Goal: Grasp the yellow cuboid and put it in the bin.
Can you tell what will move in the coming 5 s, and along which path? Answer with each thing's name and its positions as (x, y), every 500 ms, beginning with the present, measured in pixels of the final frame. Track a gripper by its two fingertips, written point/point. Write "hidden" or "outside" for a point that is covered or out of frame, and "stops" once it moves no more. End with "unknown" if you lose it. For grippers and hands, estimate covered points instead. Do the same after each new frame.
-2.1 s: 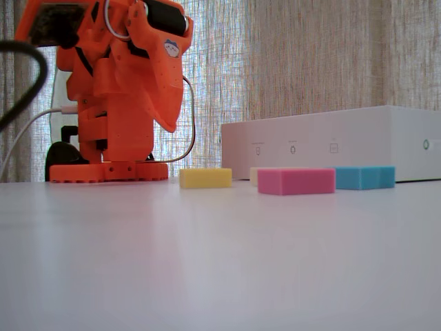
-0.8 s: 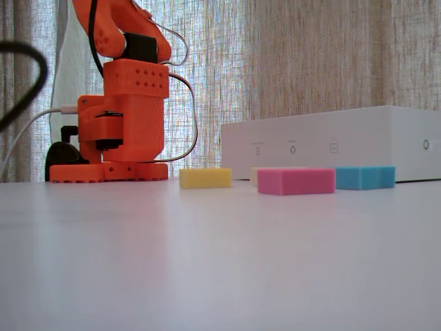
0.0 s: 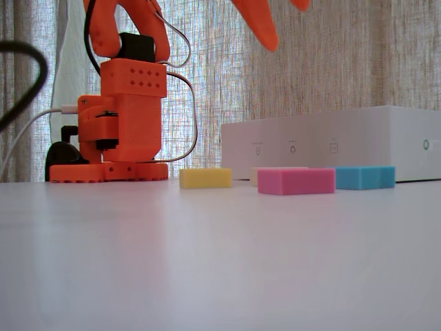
orange robot gripper: (274, 50)/(303, 10) (237, 115)/(263, 92) (211, 161)/(230, 150) (210, 169)/(227, 162) (209, 170)/(226, 164) (215, 154)/(233, 143) (236, 106)/(259, 80) (257, 58)/(285, 17) outside (218, 161)/(237, 139) (226, 151)/(247, 126)

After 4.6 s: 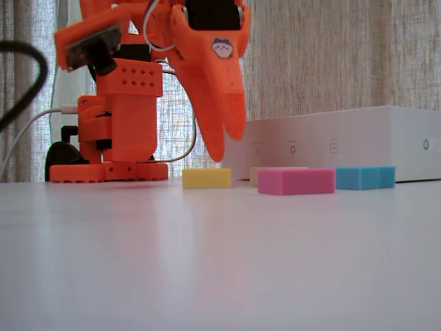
orange robot gripper: (218, 161)/(237, 139) (229, 148)/(250, 122) (240, 135)/(263, 104) (246, 128)/(269, 96) (231, 147)/(246, 127) (215, 165)/(223, 157) (212, 174)/(219, 175) (253, 143)/(292, 139) (308, 115)/(371, 87) outside outside

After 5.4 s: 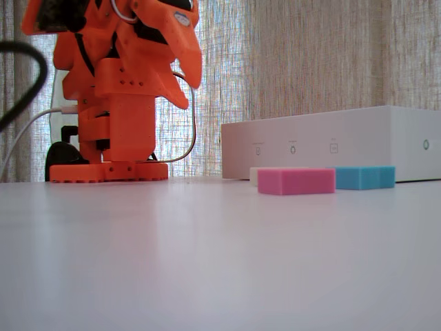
orange robot gripper: (186, 108)/(196, 88) (178, 130)/(180, 129) stops

